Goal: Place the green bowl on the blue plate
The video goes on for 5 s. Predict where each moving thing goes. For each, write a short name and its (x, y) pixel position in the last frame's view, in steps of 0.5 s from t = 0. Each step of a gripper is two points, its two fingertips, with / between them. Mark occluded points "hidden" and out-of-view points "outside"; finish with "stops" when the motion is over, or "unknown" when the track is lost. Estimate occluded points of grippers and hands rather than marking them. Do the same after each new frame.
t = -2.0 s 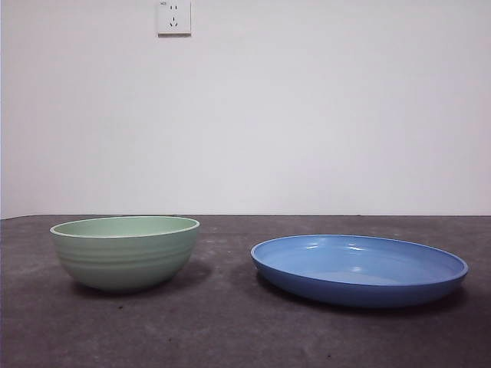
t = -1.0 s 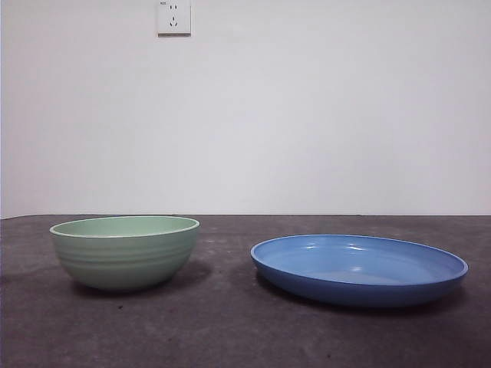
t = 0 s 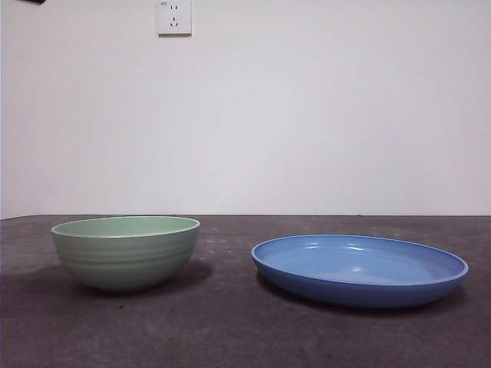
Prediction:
green bowl: (125, 252) (125, 252) (125, 252) (125, 252) (125, 252) (125, 252) (123, 251) (117, 248) (173, 185) (299, 202) (355, 226)
left gripper: outside outside outside (0, 103)/(51, 61) (8, 203)/(93, 165) (29, 237)/(111, 209) (39, 252)/(104, 234) (46, 238)/(74, 233) (109, 176)/(123, 173) (234, 194)/(244, 191) (291, 220)/(299, 217)

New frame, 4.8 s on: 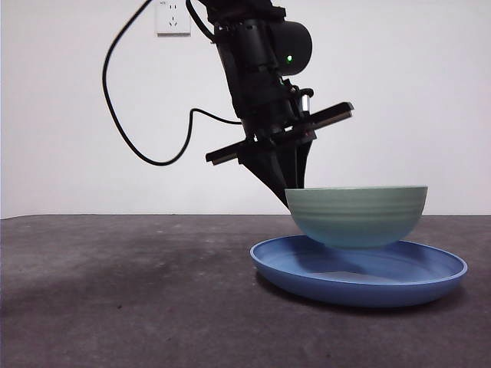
green bowl: (356, 215) (354, 244) stops
left gripper: (292, 212)/(300, 209) (288, 233)/(297, 230) (249, 170)/(320, 148) (201, 14)/(273, 3) outside outside outside outside outside outside outside
right gripper: outside outside outside outside outside outside outside (480, 47)/(489, 67) (475, 87)/(489, 108) (465, 147)/(489, 167) (445, 196)/(489, 217)

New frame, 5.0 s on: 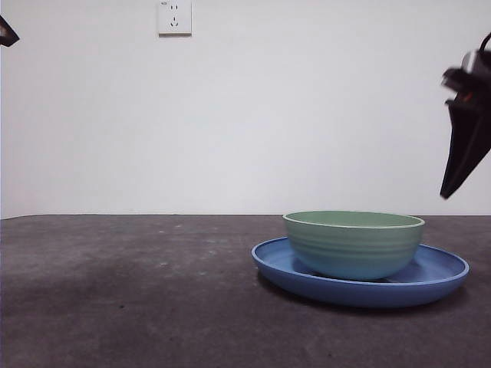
green bowl: (354, 244) (354, 244) (354, 244) (354, 244) (354, 244) (350, 240) (339, 211) (300, 198) (239, 200) (207, 224) (210, 249)
blue plate: (359, 271) (359, 271) (359, 271) (359, 271) (361, 272) (359, 268) (346, 236) (305, 225) (239, 229) (204, 256) (206, 281)
right gripper: (444, 198)/(489, 219) (438, 230)/(485, 251) (430, 254)/(473, 274) (439, 273)/(463, 280) (442, 276)/(459, 277) (438, 264)/(454, 263) (426, 236)/(441, 237) (389, 225)/(404, 226) (332, 230)/(346, 231) (303, 256)/(316, 255) (305, 279)/(319, 277)

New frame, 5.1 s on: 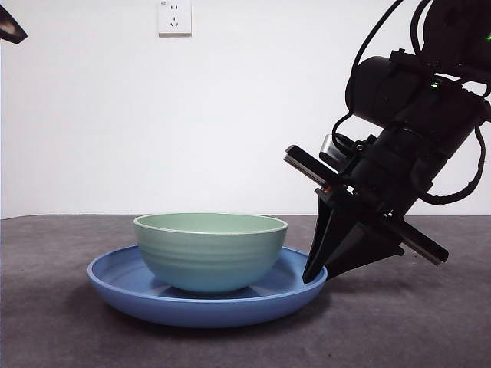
right gripper: (306, 281)/(320, 280) (290, 257)/(331, 284) (315, 197)/(378, 238) (372, 87)/(451, 149) outside outside outside outside outside outside outside

